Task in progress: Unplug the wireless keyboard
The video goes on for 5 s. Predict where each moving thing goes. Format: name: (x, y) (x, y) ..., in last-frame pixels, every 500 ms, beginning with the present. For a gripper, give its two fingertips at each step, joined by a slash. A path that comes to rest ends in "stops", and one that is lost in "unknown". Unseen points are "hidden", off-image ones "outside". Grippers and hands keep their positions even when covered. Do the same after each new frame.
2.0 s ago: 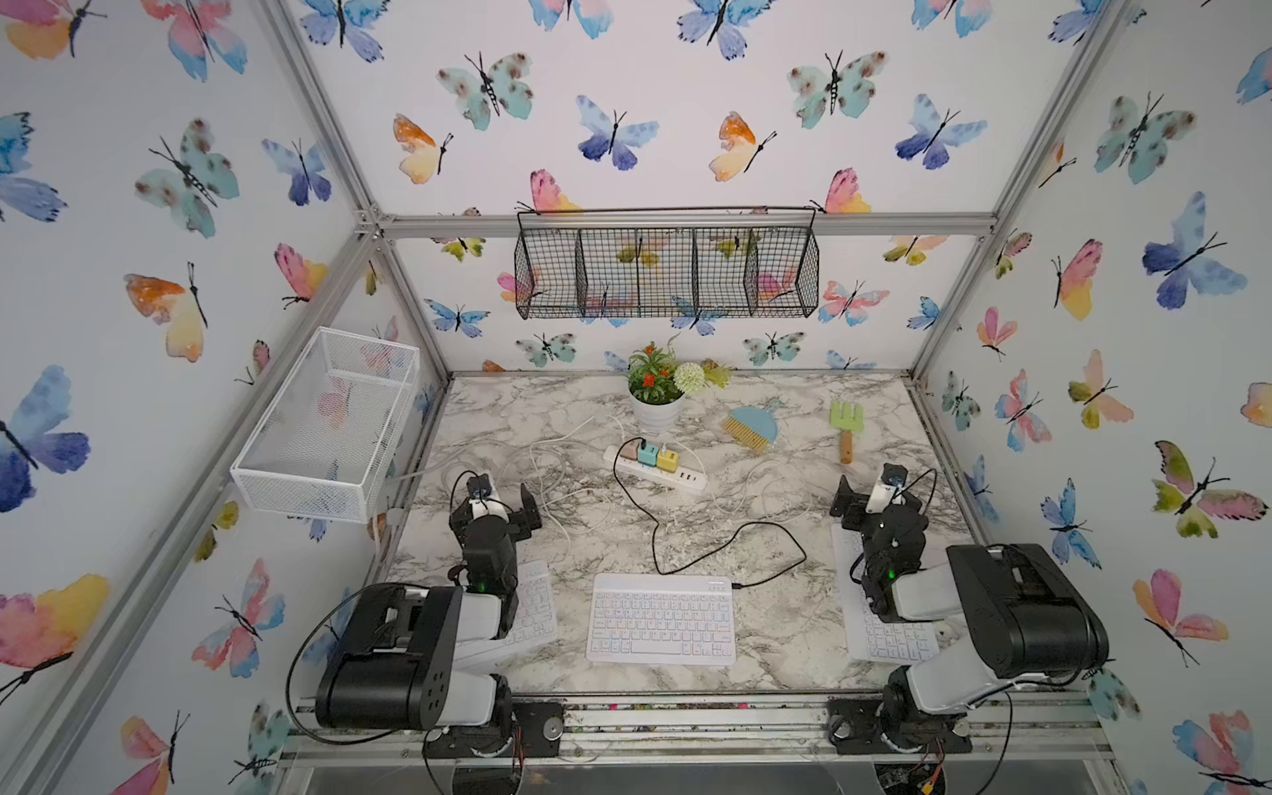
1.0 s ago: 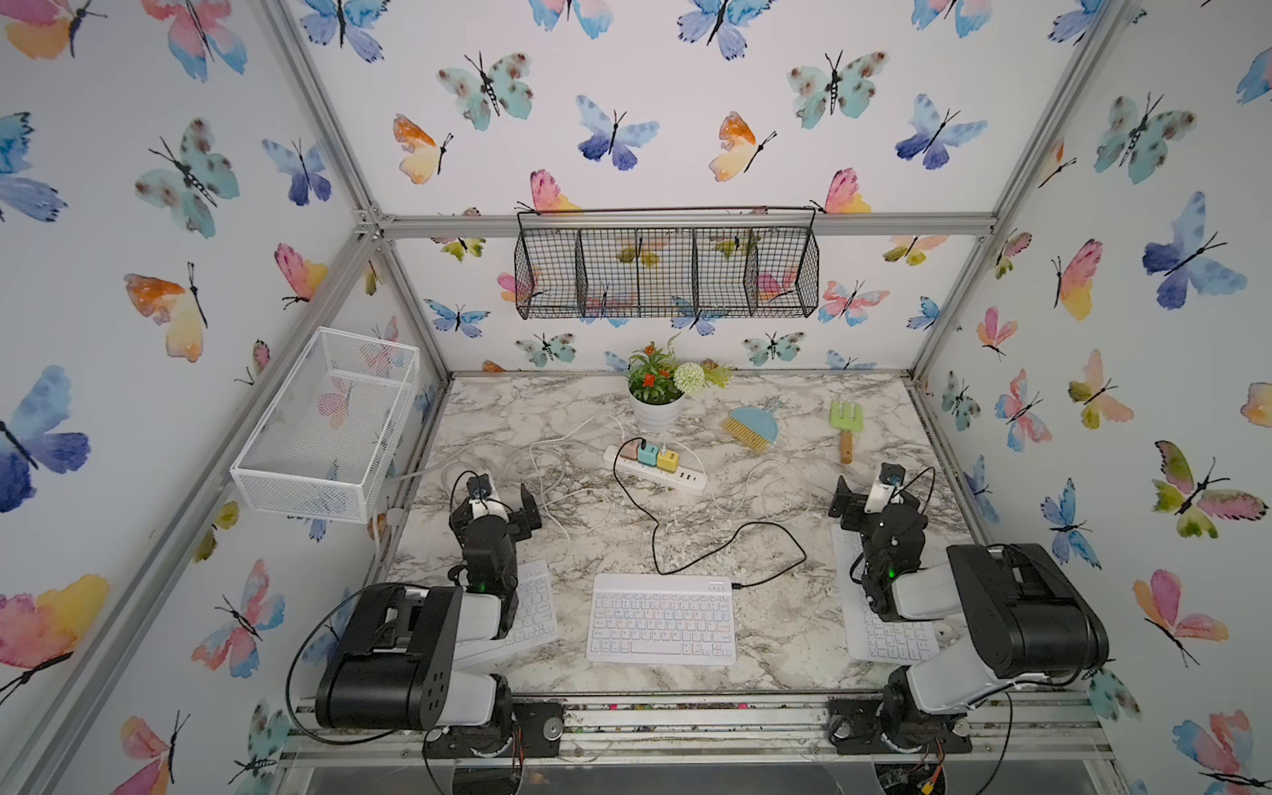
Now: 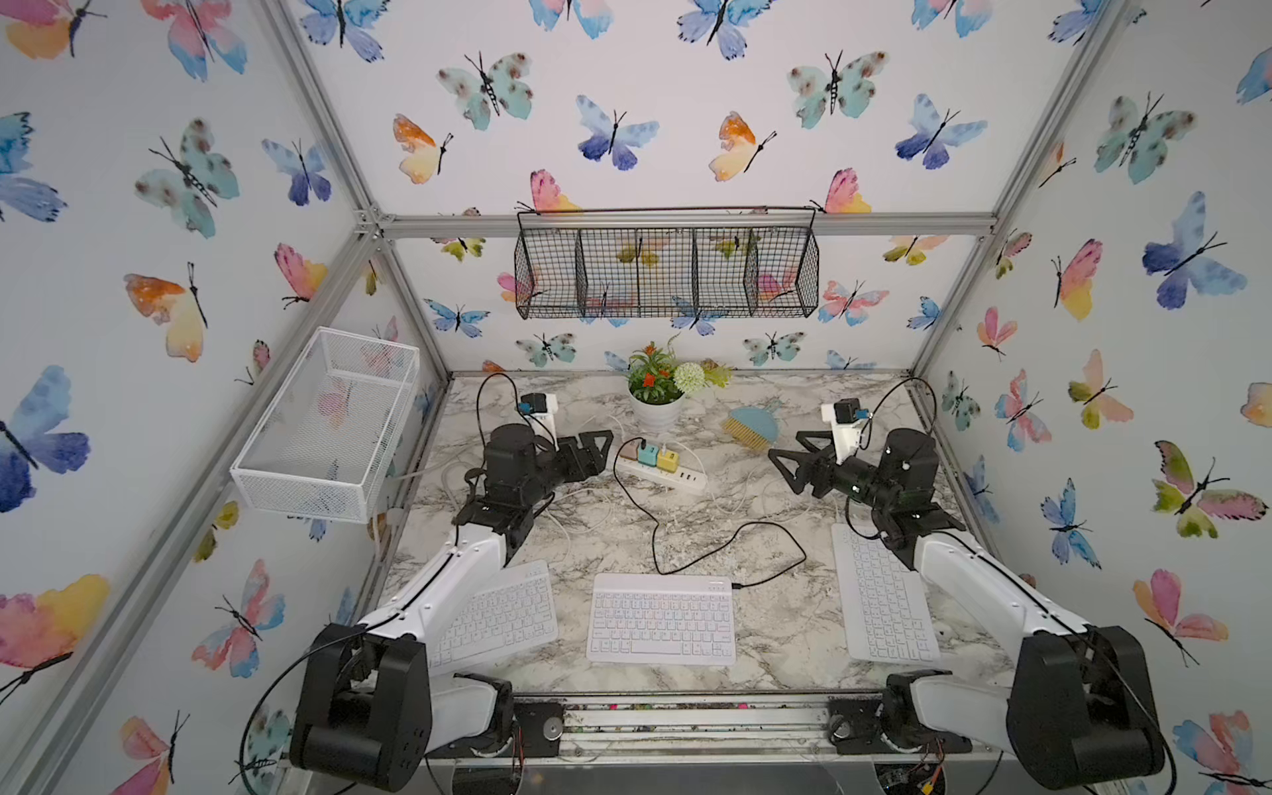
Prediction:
robot's left gripper: (577, 439)/(611, 434) (632, 465)/(654, 457) (653, 475)/(670, 465) (646, 479)/(664, 464) (638, 470)/(656, 450) (638, 472)/(655, 452) (637, 470)/(653, 451) (638, 469)/(653, 452) stops
robot's right gripper: (771, 454)/(796, 438) (697, 503)/(707, 484) (679, 490)/(692, 474) (680, 485)/(697, 466) (676, 481)/(691, 457) (668, 468)/(679, 446) (664, 467)/(671, 452) (665, 466)/(670, 456) (665, 466)/(670, 457) stops

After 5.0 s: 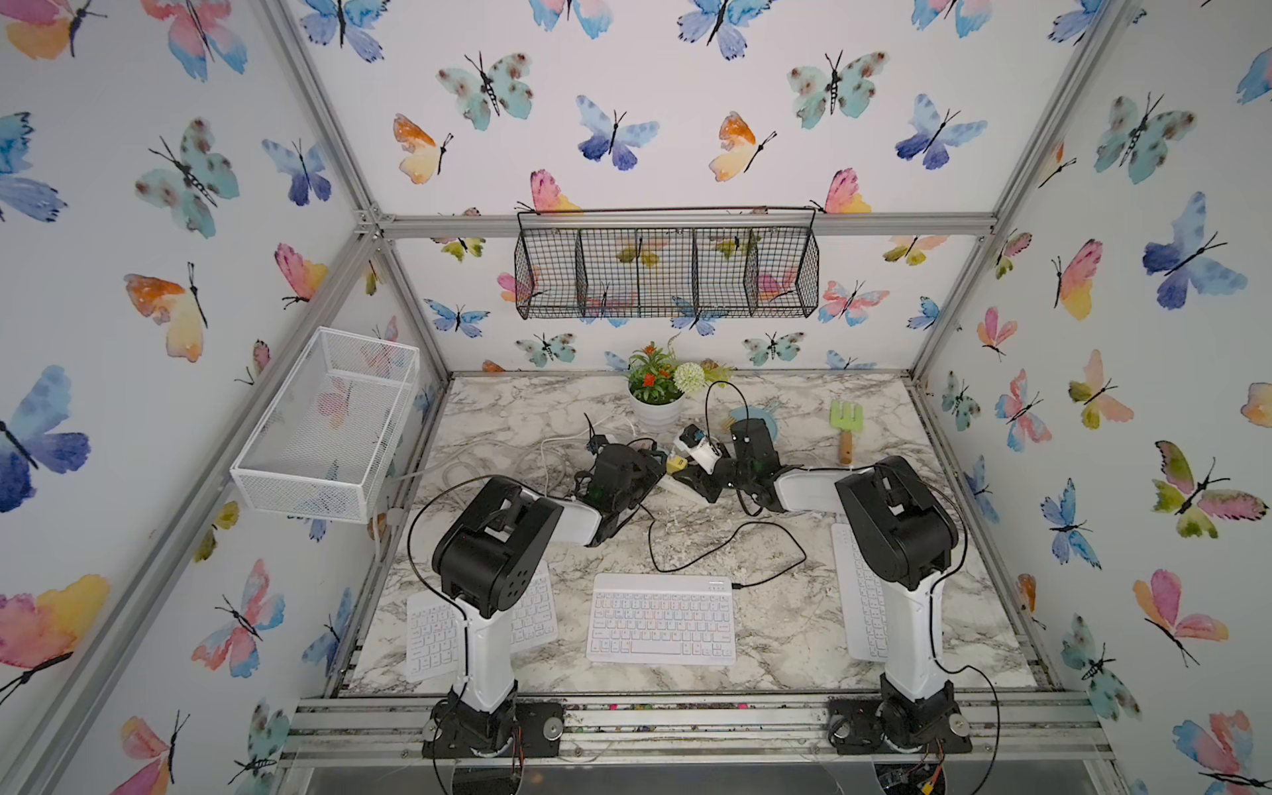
yellow USB charger: (676, 463) (678, 465) (678, 465) (675, 459) (668, 460) (667, 461) (673, 430) (706, 435) (729, 455) stops
white charging cable: (755, 487) (755, 487) (755, 487) (755, 487) (755, 487) (754, 484) (755, 469) (772, 465) (786, 472) stops
robot's left gripper: (647, 473)/(660, 457) (649, 474)/(662, 459) (647, 471)/(661, 455) (642, 468)/(655, 452) (638, 468)/(651, 453) (639, 470)/(653, 455) (635, 469)/(650, 453) (633, 474)/(652, 456) (670, 451)/(691, 446) (709, 448)/(720, 455) (725, 447)/(733, 453)
robot's right gripper: (673, 471)/(678, 461) (674, 476)/(679, 466) (673, 475)/(679, 465) (669, 467)/(675, 460) (664, 472)/(670, 464) (663, 477)/(669, 466) (660, 441)/(666, 432) (701, 452)/(707, 446) (728, 472)/(732, 468) stops

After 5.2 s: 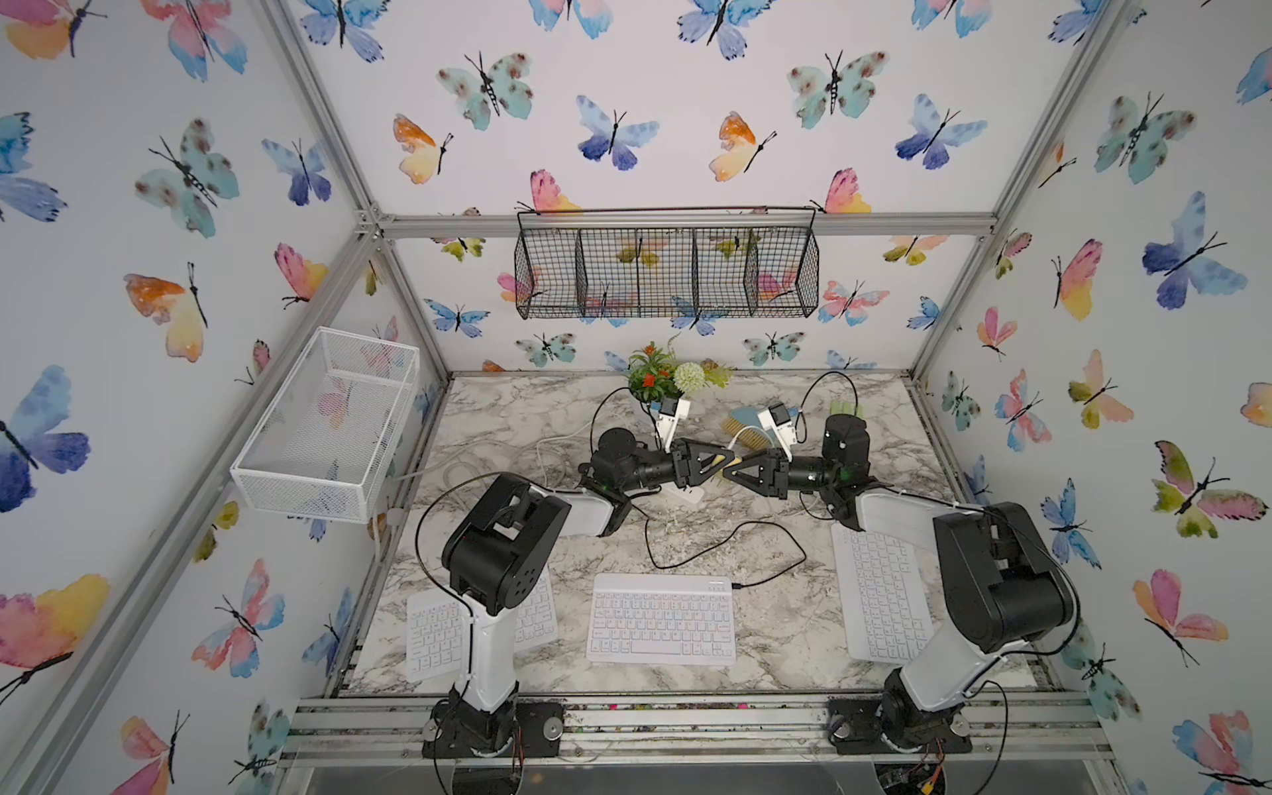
yellow USB charger: (727, 461) (726, 464) (727, 467) (726, 470) (725, 475) (724, 479) (720, 476) (714, 475) (712, 480) (715, 497) (726, 491)
robot's left gripper: (725, 448)/(733, 454) (725, 457)/(730, 460) (727, 461)/(729, 464) (719, 461)/(723, 463) (722, 470)/(730, 474) (719, 466)/(729, 471) (715, 465)/(725, 470) (712, 470)/(723, 476) (708, 479)/(718, 485) (715, 471)/(727, 477) (717, 496)/(728, 503)
robot's right gripper: (725, 473)/(725, 469) (725, 475)/(724, 471) (724, 479)/(724, 475) (725, 470)/(731, 465) (729, 450)/(737, 451) (716, 453)/(724, 457) (715, 453)/(719, 457) (716, 458)/(718, 460) (713, 466)/(715, 468) (723, 454)/(725, 455) (739, 443)/(740, 445)

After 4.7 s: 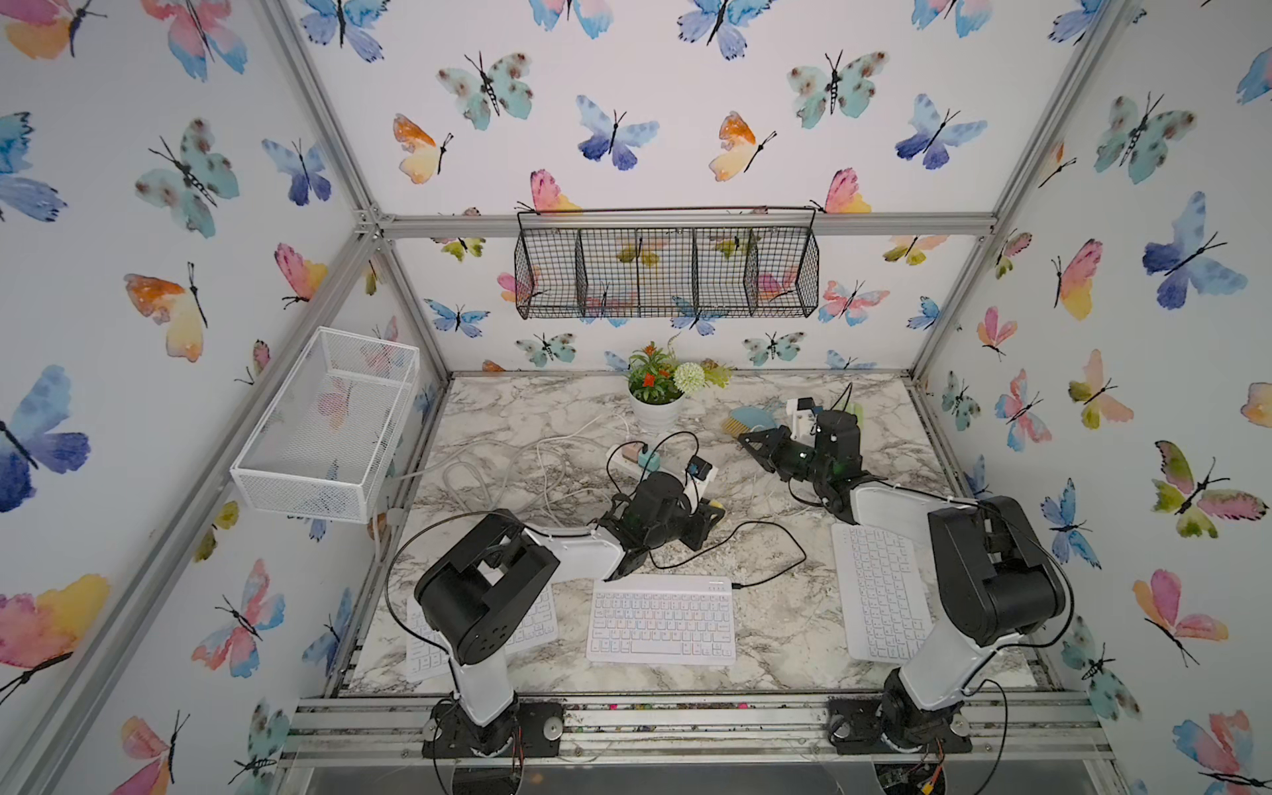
yellow USB charger: (715, 507) (735, 477) hidden hidden hidden hidden hidden hidden hidden hidden hidden
white wireless keyboard: (882, 590) (882, 590) (882, 590) (882, 590) (882, 590) (882, 590) (882, 590) (882, 590) (875, 583) (860, 566) (859, 565)
robot's left gripper: (711, 504)/(722, 512) (734, 465)/(745, 471) (734, 457)/(745, 459) (726, 460)/(737, 460) (716, 460)/(742, 458) (721, 447)/(748, 448) (729, 471)/(756, 476) (760, 502)/(782, 511) (765, 509)/(785, 521) (775, 513)/(792, 529) (784, 517)/(799, 533)
robot's right gripper: (738, 438)/(739, 439) (750, 448)/(753, 450) (784, 460)/(787, 461) (788, 477)/(794, 478) (787, 470)/(807, 473) (825, 474)/(847, 477) (832, 504)/(850, 507) (831, 513)/(841, 515) (831, 510)/(833, 510) (817, 486)/(820, 487) (809, 488)/(817, 489)

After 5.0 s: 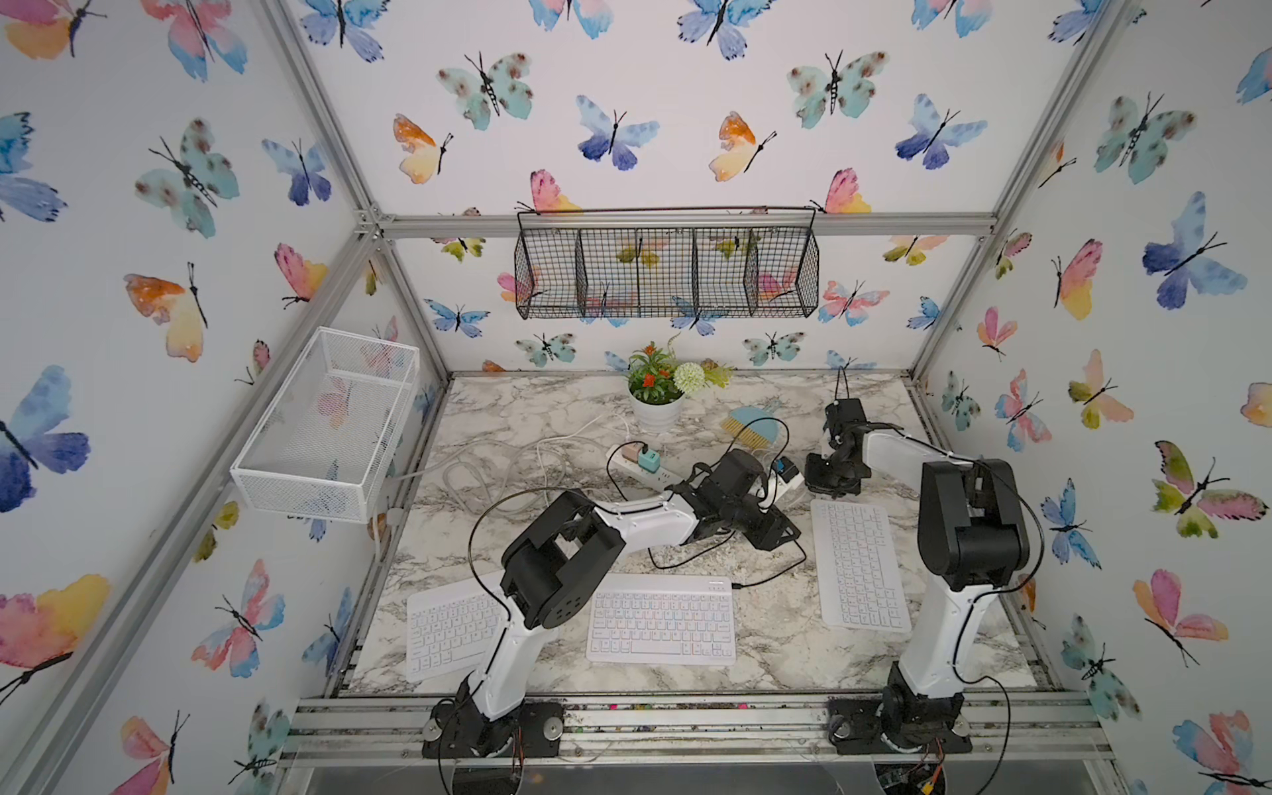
robot's left gripper: (784, 517)/(799, 533) (783, 519)/(798, 535) (780, 522)/(796, 538) (799, 543)/(812, 570) (822, 556)/(827, 588) (833, 559)/(838, 589) stops
robot's right gripper: (810, 487)/(818, 489) (812, 494)/(823, 495) (813, 496)/(819, 497) (810, 496)/(814, 496) (798, 494)/(802, 494) (795, 493)/(798, 493) (795, 493)/(798, 493) (794, 492)/(797, 492) (792, 489)/(796, 490) (794, 483)/(798, 483) (798, 469)/(801, 469)

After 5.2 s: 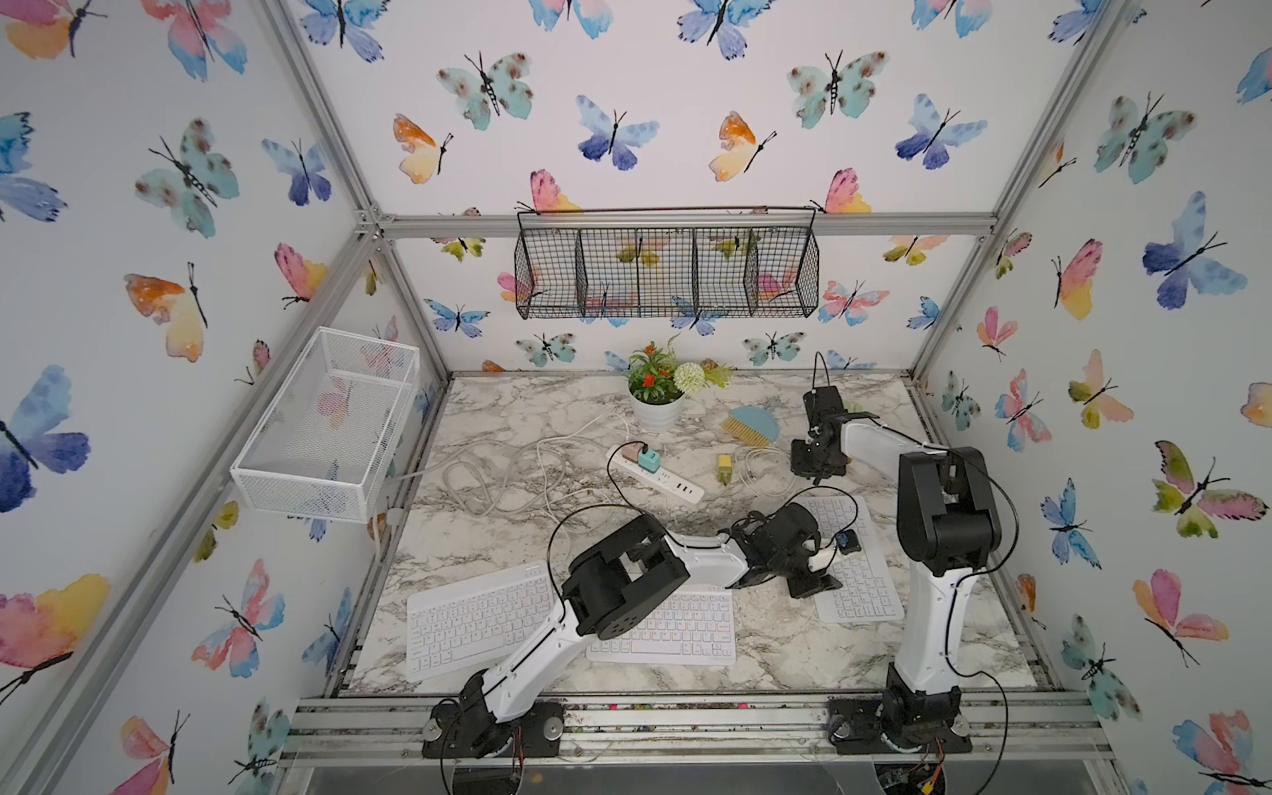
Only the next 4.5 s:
robot's left gripper: (832, 562)/(839, 587) (828, 556)/(838, 584) (780, 474)/(799, 498) (672, 451)/(697, 458) (583, 461)/(609, 455) (585, 456)/(608, 447) (596, 460)/(615, 450) (603, 466)/(620, 456) (610, 468)/(626, 459) (614, 473)/(626, 466)
robot's right gripper: (803, 467)/(809, 467) (802, 455)/(823, 456) (796, 458)/(819, 457) (745, 469)/(763, 460) (681, 471)/(695, 455) (650, 467)/(663, 448) (641, 462)/(652, 447) (639, 465)/(646, 455) stops

